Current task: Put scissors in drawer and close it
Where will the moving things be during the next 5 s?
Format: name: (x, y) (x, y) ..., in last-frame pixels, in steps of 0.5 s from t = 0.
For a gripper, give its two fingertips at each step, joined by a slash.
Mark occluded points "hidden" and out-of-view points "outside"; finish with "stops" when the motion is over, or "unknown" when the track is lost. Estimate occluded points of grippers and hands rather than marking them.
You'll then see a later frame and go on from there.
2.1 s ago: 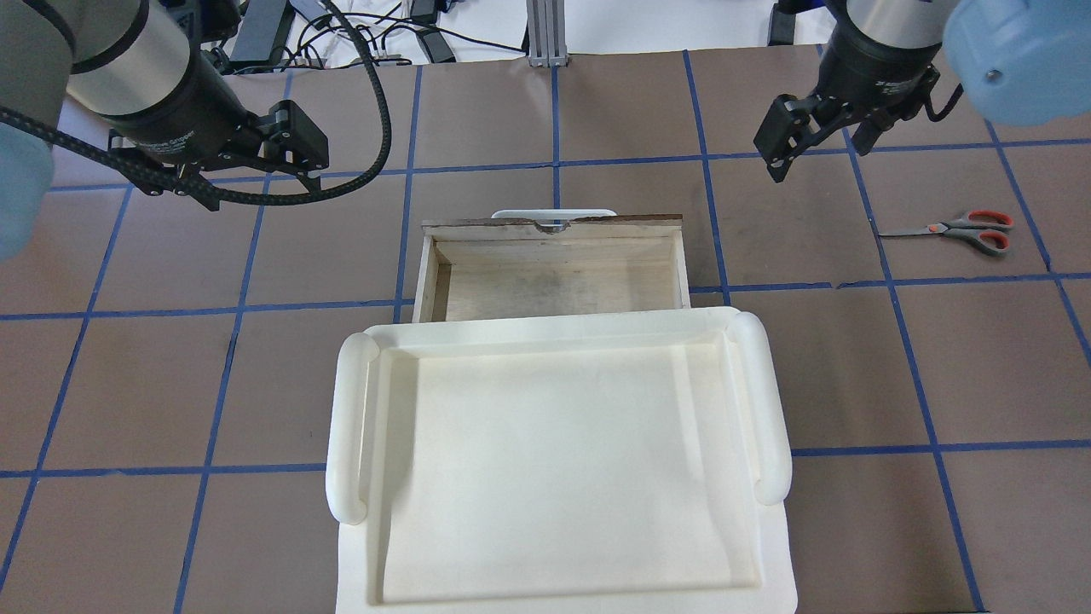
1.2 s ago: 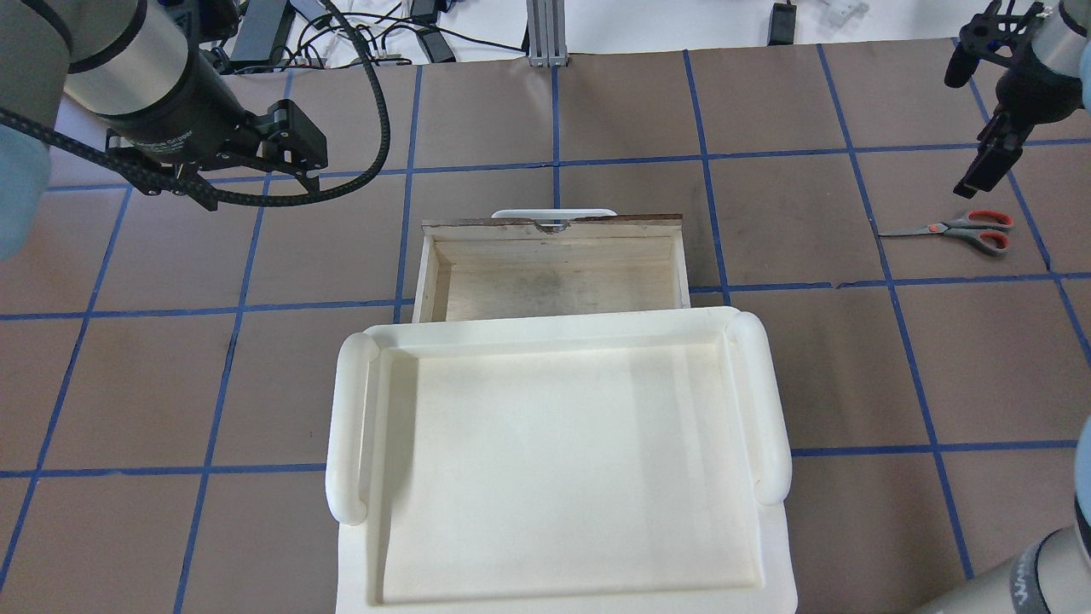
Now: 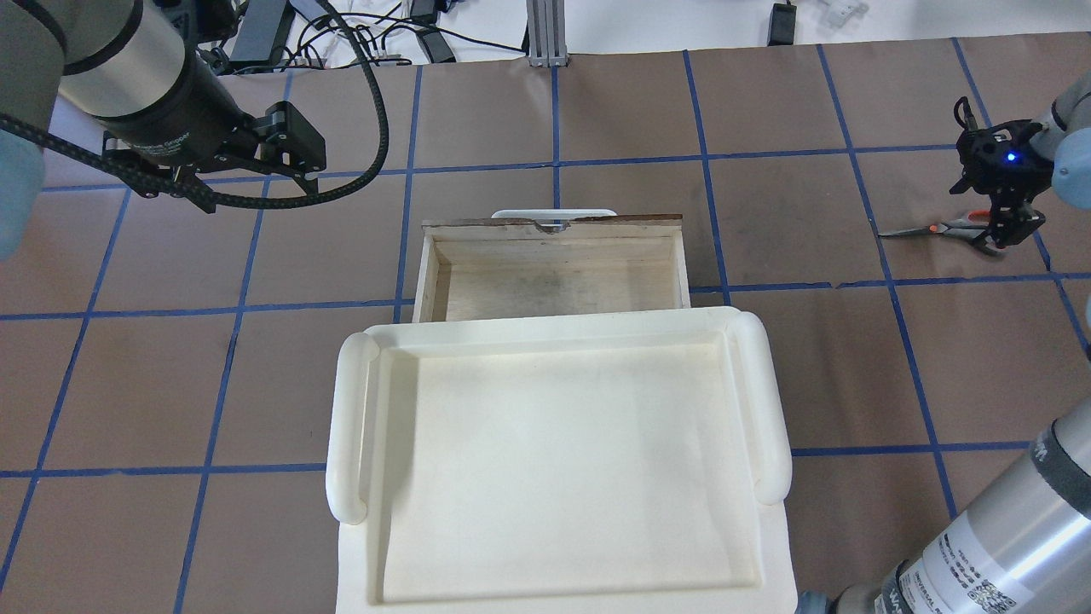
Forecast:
scissors with orange and grey handles: (955, 232) (955, 232) (962, 233) (978, 209) (959, 171) (809, 199) (644, 235) (577, 267) (554, 298) stops
right gripper: (996, 249)/(994, 220) (983, 257)/(980, 226) (982, 253)/(980, 232) (1005, 229)/(1002, 209) (980, 195)/(978, 173) (826, 228)/(825, 203) (657, 269)/(657, 242) (590, 294)/(590, 270) (569, 313)/(569, 293) stops

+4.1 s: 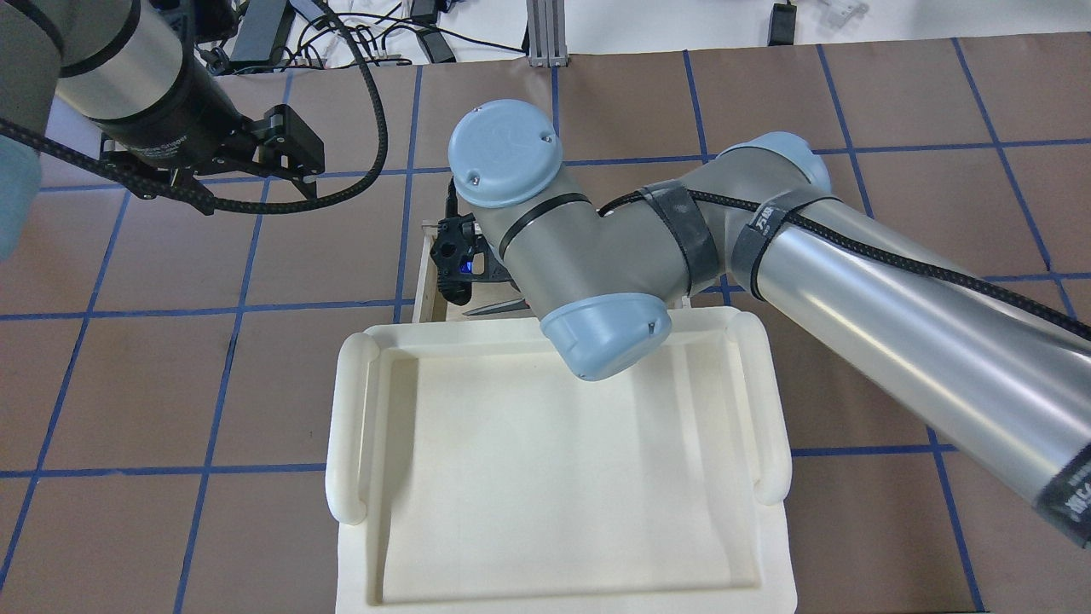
left gripper: (208, 215)/(312, 198) (212, 216)/(316, 201) (215, 217)/(319, 204) (214, 218)/(318, 205) (214, 216)/(318, 202) (222, 209)/(322, 193) (285, 193)/(375, 173) (387, 179)/(463, 155) (469, 178)/(534, 157) (510, 191)/(572, 180) (527, 206)/(589, 198)
right gripper: (564, 317)/(564, 298) (566, 315)/(566, 296) (566, 314)/(566, 295) (563, 315)/(563, 296) (557, 318)/(560, 291) (556, 307)/(563, 269) (624, 257)/(638, 217) (719, 208)/(763, 166) (773, 182)/(861, 147) (782, 172)/(882, 158) (777, 172)/(880, 163)

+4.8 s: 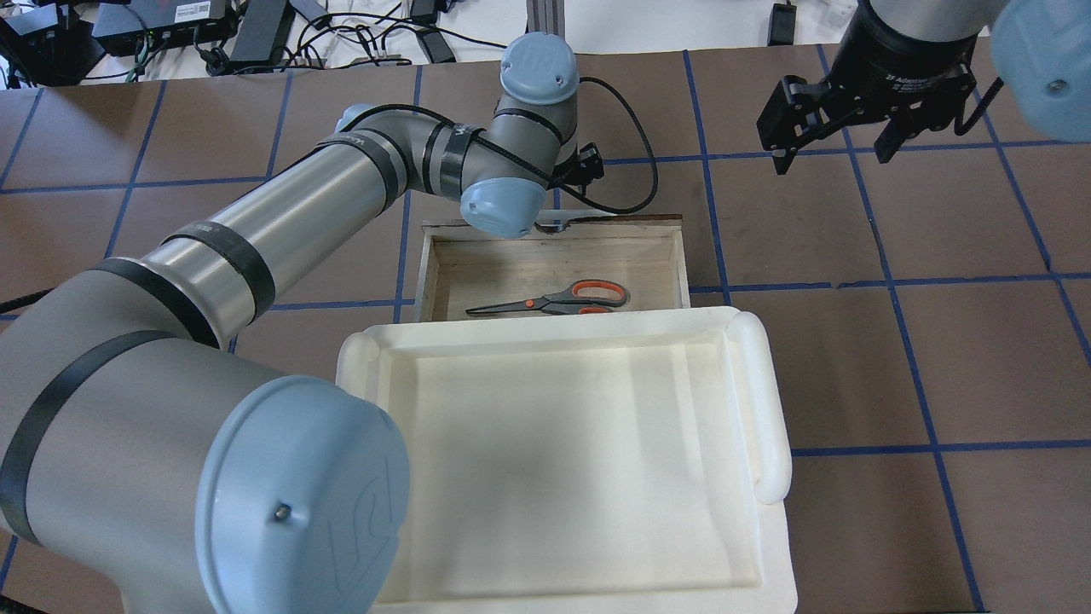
scissors with orange and grey handles: (552, 302) (552, 302) (552, 302) (549, 305) (547, 324) hidden hidden hidden hidden hidden hidden
wooden drawer with white handle: (552, 273) (552, 273) (552, 273) (549, 276) (547, 300) (545, 327) hidden hidden hidden hidden hidden
left gripper: (525, 203)/(586, 194) (529, 211)/(593, 204) (533, 218)/(600, 214) (539, 223)/(610, 220) (534, 248)/(615, 243) (529, 275)/(613, 270) (516, 307)/(595, 302) (501, 318)/(581, 313) (468, 273)/(549, 262) (381, 177)/(471, 167) (310, 152)/(406, 141)

